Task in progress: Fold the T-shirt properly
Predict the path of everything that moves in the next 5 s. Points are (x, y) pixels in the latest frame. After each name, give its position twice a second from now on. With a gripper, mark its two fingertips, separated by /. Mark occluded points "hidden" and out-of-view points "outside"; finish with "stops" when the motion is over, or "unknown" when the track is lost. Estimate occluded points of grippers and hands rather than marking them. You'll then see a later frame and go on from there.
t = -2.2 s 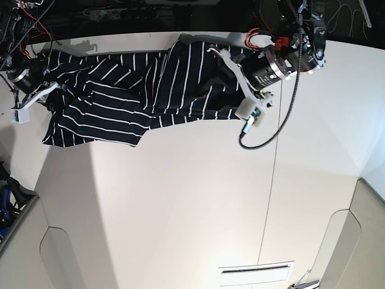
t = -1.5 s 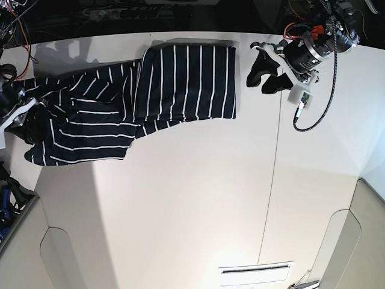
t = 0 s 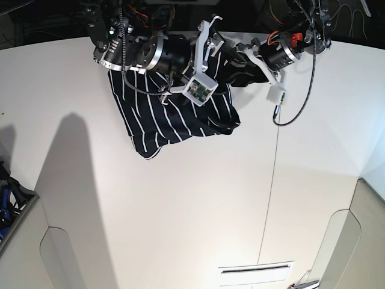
navy T-shirt with white stripes: (173, 95) (173, 95) (173, 95) (173, 95) (173, 95) (174, 93) (179, 89) (185, 87) stops
robot's left gripper: (232, 84)/(219, 78) (280, 96)/(270, 93) (273, 91)/(262, 87) (273, 91)/(262, 87) (273, 91)/(263, 87) (273, 91)/(263, 87) (273, 92)/(263, 88) (309, 94)/(301, 92) (308, 89)/(298, 86) (268, 90)/(256, 83) (225, 99)/(207, 87)
robot's right gripper: (239, 69)/(221, 92) (206, 114)/(184, 133) (196, 100)/(179, 112) (226, 78)/(211, 93) (226, 81)/(210, 96) (212, 93)/(194, 107) (230, 74)/(214, 88) (260, 49)/(247, 66) (259, 89)/(255, 95) (183, 151)/(182, 151) (154, 153)/(154, 153)

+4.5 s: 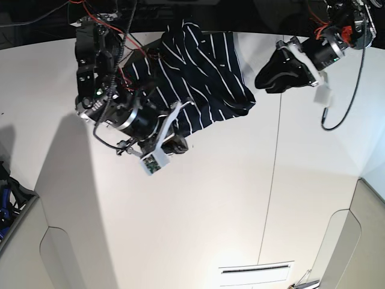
navy T-shirt with white stripes: (185, 87) (185, 87) (185, 87) (185, 87) (185, 86) (183, 86) (184, 84) (186, 83) (189, 82) (191, 81) (192, 82)
robot's left gripper: (268, 90)/(256, 83) (225, 99)/(207, 87) (229, 95)/(210, 83) (229, 98)/(210, 86) (210, 88)/(206, 85) (209, 90)/(208, 89) (211, 97)/(210, 96) (216, 97)/(215, 95) (214, 93)/(212, 92) (250, 94)/(249, 93) (254, 75)/(245, 68)
robot's right gripper: (183, 151)/(182, 151) (154, 153)/(154, 153) (154, 153)/(154, 153) (155, 151)/(155, 151) (155, 147)/(155, 147) (155, 147)/(155, 147) (155, 147)/(155, 147) (165, 130)/(165, 130) (166, 117)/(166, 117) stops

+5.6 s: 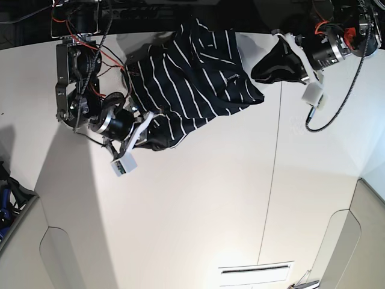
navy T-shirt with white stripes: (191, 83) (191, 83) (187, 92) (190, 110) (203, 121) (204, 121) (208, 119) (209, 117) stops
robot's left gripper: (256, 78)/(251, 73) (224, 57)/(219, 54) (225, 74)/(221, 71) (236, 123)/(231, 121) (266, 148)/(261, 145) (248, 98)/(244, 95) (241, 122)/(237, 119) (244, 141)/(239, 139) (274, 136)/(269, 134) (293, 41)/(288, 38) outside
robot's right gripper: (165, 146)/(164, 146) (166, 155)/(165, 155) (163, 157)/(163, 157) (160, 156)/(160, 156) (151, 153)/(151, 153) (153, 146)/(153, 146) (163, 131)/(163, 131) (168, 98)/(168, 98) (143, 97)/(142, 97) (117, 31)/(117, 31) outside

